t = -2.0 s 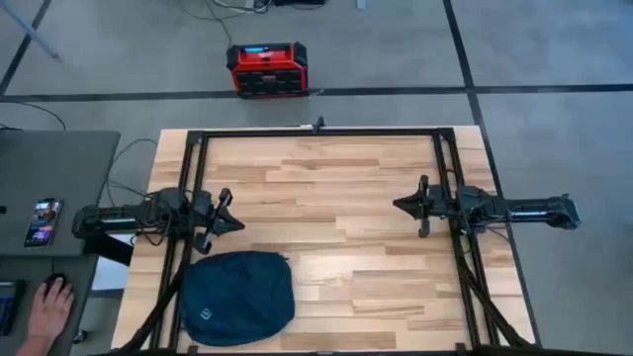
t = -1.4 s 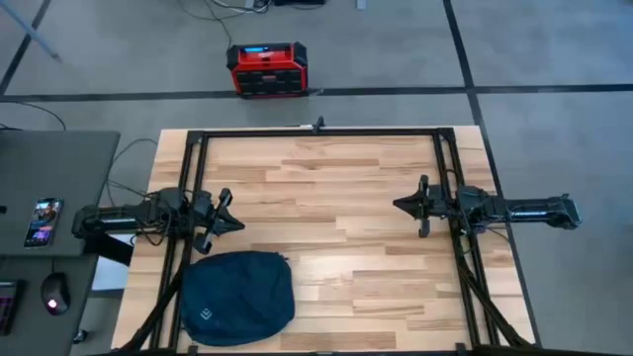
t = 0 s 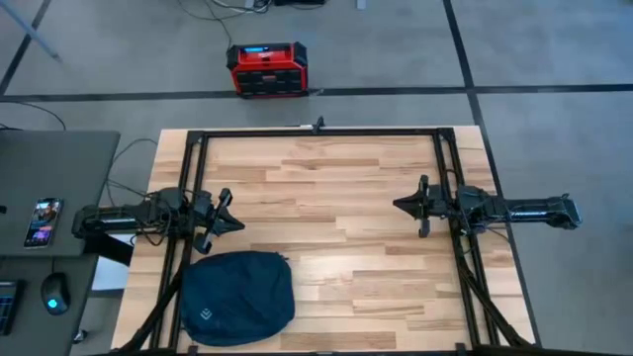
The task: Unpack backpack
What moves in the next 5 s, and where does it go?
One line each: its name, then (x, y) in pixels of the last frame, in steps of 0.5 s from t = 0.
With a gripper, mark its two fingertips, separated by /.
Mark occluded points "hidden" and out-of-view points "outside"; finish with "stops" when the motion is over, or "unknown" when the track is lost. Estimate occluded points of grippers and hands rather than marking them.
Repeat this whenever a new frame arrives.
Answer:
right gripper: (393, 202)/(393, 204) (394, 199)/(394, 201) (384, 192)/(384, 194) (317, 210)/(317, 213) (304, 218)/(304, 220) (305, 224)/(306, 226) (307, 226)/(308, 228) (299, 230)/(299, 237) (289, 244)/(291, 254) (281, 255)/(285, 264) (287, 248)/(289, 257)

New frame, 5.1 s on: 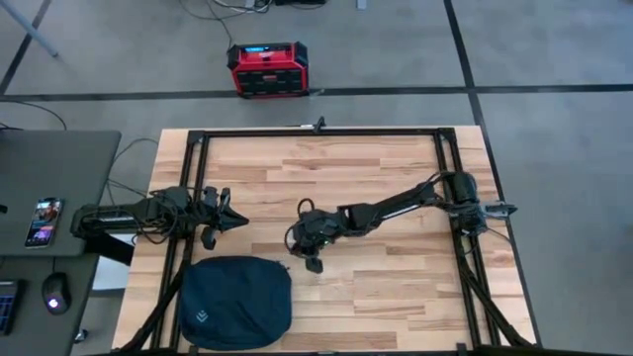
dark blue backpack: (235, 303) (235, 303) (235, 302) (234, 302) (235, 301) (236, 301) (236, 301) (243, 297) (246, 295) stops
left gripper: (249, 222)/(249, 220) (249, 222)/(249, 220) (251, 223)/(251, 221) (253, 224)/(253, 222) (255, 239)/(259, 235) (256, 253)/(266, 247) (257, 268)/(272, 259) (262, 265)/(269, 260) stops
right gripper: (289, 246)/(291, 254) (286, 258)/(288, 269) (285, 255)/(287, 262) (284, 252)/(286, 254) (291, 253)/(293, 255) (298, 254)/(300, 256) (305, 255)/(307, 257) (299, 254)/(301, 256) (292, 255)/(296, 259) stops

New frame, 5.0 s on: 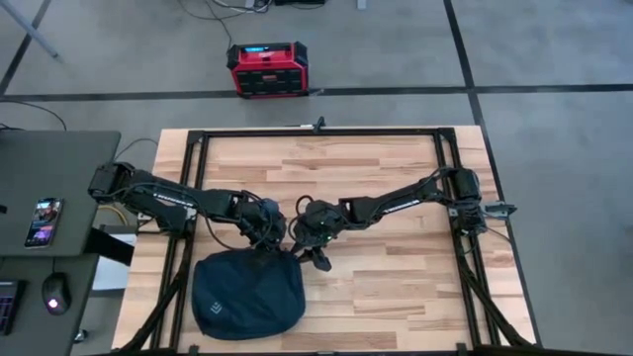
dark blue backpack: (248, 294) (253, 287) (260, 272) (265, 245) (267, 234) (266, 235) (273, 228) (279, 222) (284, 217) stops
left gripper: (265, 262)/(269, 260) (267, 255)/(271, 253) (271, 238)/(275, 236) (274, 213)/(278, 211) (274, 207)/(280, 204) (264, 215)/(278, 209) (262, 222)/(276, 215) (260, 228)/(275, 221) (263, 239)/(275, 231) (281, 265)/(283, 254) (299, 266)/(293, 256)
right gripper: (290, 253)/(297, 261) (297, 249)/(304, 255) (308, 245)/(314, 250) (316, 251)/(319, 255) (311, 248)/(315, 254) (310, 227)/(316, 234) (314, 233)/(320, 240) (318, 239)/(324, 245) (320, 243)/(327, 250) (316, 240)/(322, 247) (315, 236)/(320, 244)

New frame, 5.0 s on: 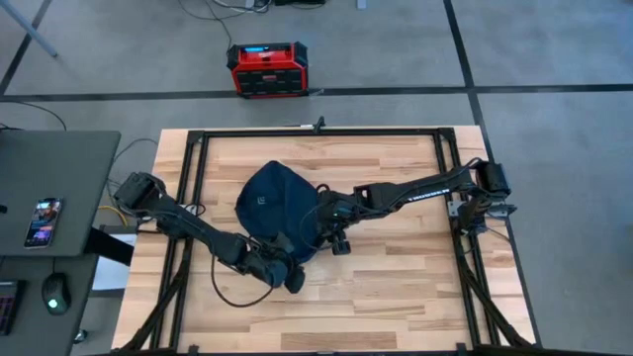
dark blue backpack: (281, 213) (282, 203) (286, 210) (286, 209) (286, 209) (286, 208) (286, 199) (285, 197) (283, 194) stops
left gripper: (299, 266)/(293, 256) (301, 256)/(294, 247) (299, 265)/(293, 257) (295, 268)/(290, 260) (294, 263)/(284, 255) (297, 258)/(287, 248) (301, 249)/(291, 242) stops
right gripper: (315, 236)/(320, 244) (318, 230)/(323, 237) (313, 248)/(320, 258) (311, 247)/(319, 256) (311, 246)/(318, 256) (311, 245)/(318, 255) (308, 242)/(315, 251) (308, 239)/(315, 248) (308, 232)/(315, 241) (305, 229)/(313, 238) (304, 227)/(312, 236)

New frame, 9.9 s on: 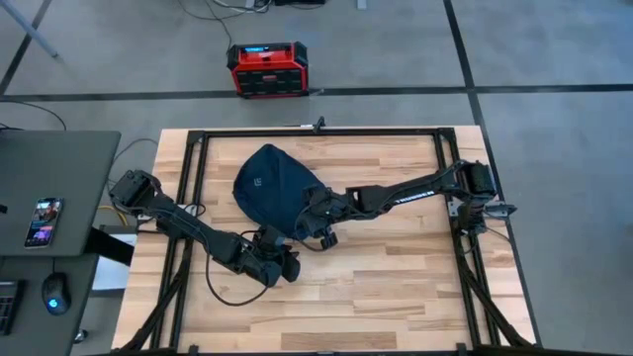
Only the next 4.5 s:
left gripper: (299, 253)/(292, 246) (299, 253)/(292, 246) (299, 252)/(292, 246) (299, 252)/(292, 246) (299, 252)/(292, 246) (299, 252)/(292, 246) (299, 252)/(292, 246) (300, 253)/(293, 247) (306, 259)/(299, 253) (315, 265)/(308, 258)

